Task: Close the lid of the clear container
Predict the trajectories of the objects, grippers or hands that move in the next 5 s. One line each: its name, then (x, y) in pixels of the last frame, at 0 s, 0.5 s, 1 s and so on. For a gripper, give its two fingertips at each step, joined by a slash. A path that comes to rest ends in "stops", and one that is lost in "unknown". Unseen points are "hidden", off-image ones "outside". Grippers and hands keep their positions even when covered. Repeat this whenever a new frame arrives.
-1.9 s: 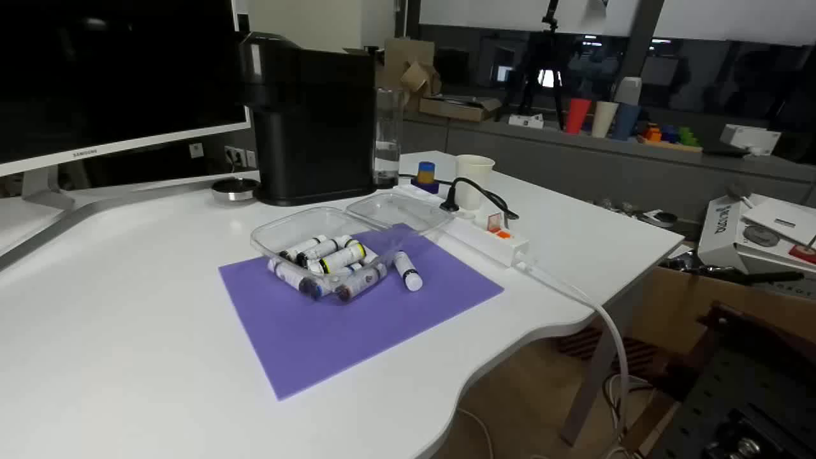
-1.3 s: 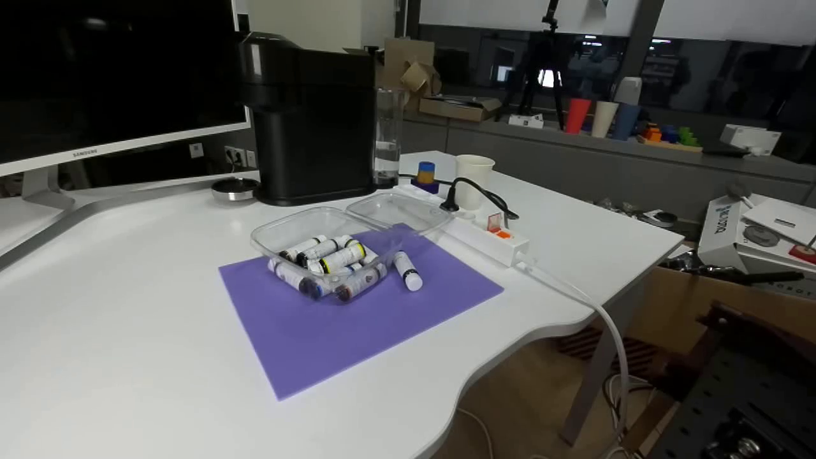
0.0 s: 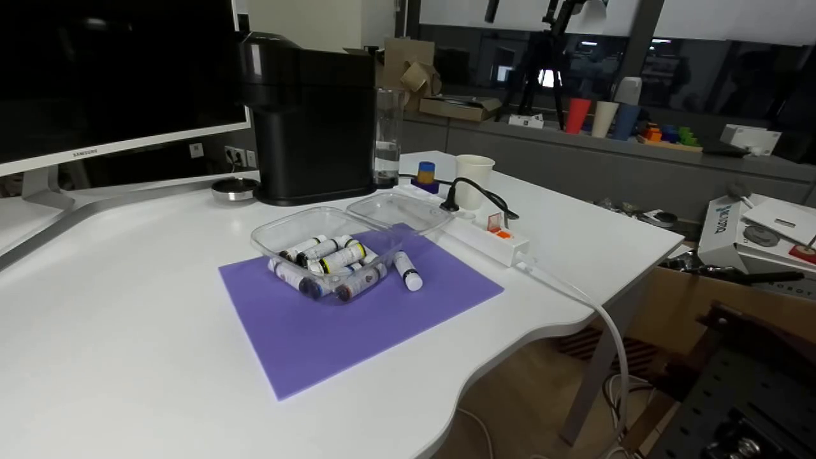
clear plastic container lid: (399, 213) (399, 213) (399, 213) (399, 213) (399, 213) (399, 213) (399, 213) (398, 213) (396, 214) (389, 208) (383, 201)
gripper: (552, 35)/(490, 23) (509, 82)/(451, 62) (503, 99)/(449, 75) (495, 157)/(447, 130) (480, 196)/(437, 168) (472, 211)/(432, 184) (472, 219)/(431, 193) (462, 232)/(422, 208) (446, 230)/(407, 205) (433, 220)/(396, 193) (417, 212)/(378, 183)

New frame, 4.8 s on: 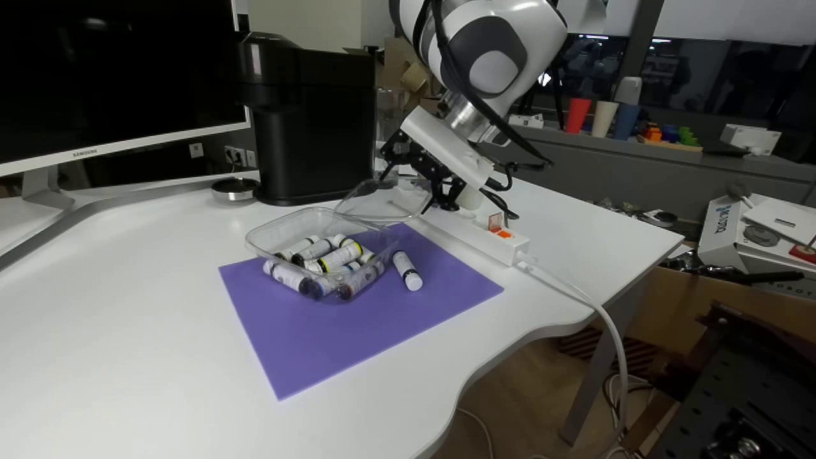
clear plastic container lid: (384, 201) (383, 201) (382, 196) (380, 190) (376, 187) (369, 183) (359, 175) (349, 169) (343, 169) (338, 177) (335, 186)
gripper: (424, 211)/(386, 182) (415, 221)/(374, 194) (423, 208)/(378, 188) (423, 191)/(379, 172) (417, 186)/(372, 169) (404, 189)/(358, 174) (389, 174)/(341, 161) (376, 175)/(327, 162) (374, 179)/(327, 172) (367, 179)/(322, 183) (379, 173)/(341, 189)

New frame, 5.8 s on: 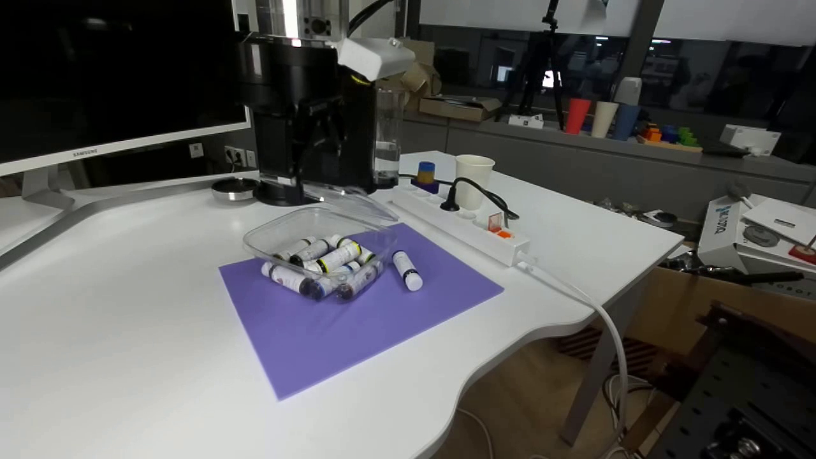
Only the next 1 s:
clear plastic container lid: (329, 201) (322, 226) (320, 235)
gripper: (329, 176)/(298, 201) (312, 170)/(271, 193) (355, 135)/(303, 153)

